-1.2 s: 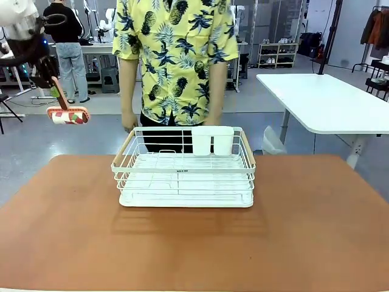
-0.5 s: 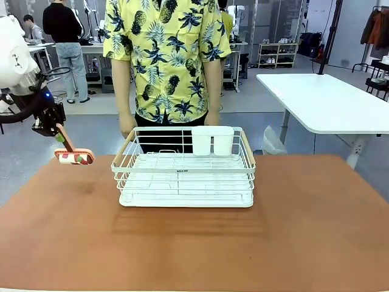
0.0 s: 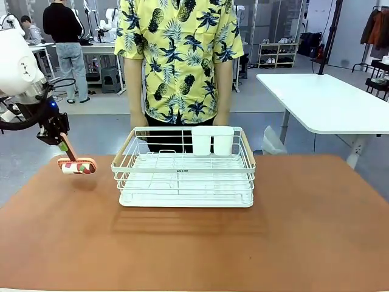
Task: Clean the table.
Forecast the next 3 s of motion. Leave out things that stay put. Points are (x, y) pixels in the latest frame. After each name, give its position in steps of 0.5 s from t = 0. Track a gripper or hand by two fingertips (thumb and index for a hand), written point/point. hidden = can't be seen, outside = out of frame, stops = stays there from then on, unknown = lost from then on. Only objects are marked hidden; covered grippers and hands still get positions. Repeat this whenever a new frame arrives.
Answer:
pink lint roller: (75, 161) (76, 168) (74, 172) (71, 181) (68, 190) stops
human hand on the left: (147, 133)/(143, 139) (163, 134)/(160, 142) (163, 134)/(160, 140) (161, 134)/(158, 139) (159, 133)/(156, 139) (161, 133)/(158, 140) (163, 134)/(159, 141)
robot's left gripper: (67, 145)/(64, 149) (71, 148)/(63, 156) (69, 146)/(58, 156) (59, 141)/(44, 155) (53, 140)/(37, 152) stops

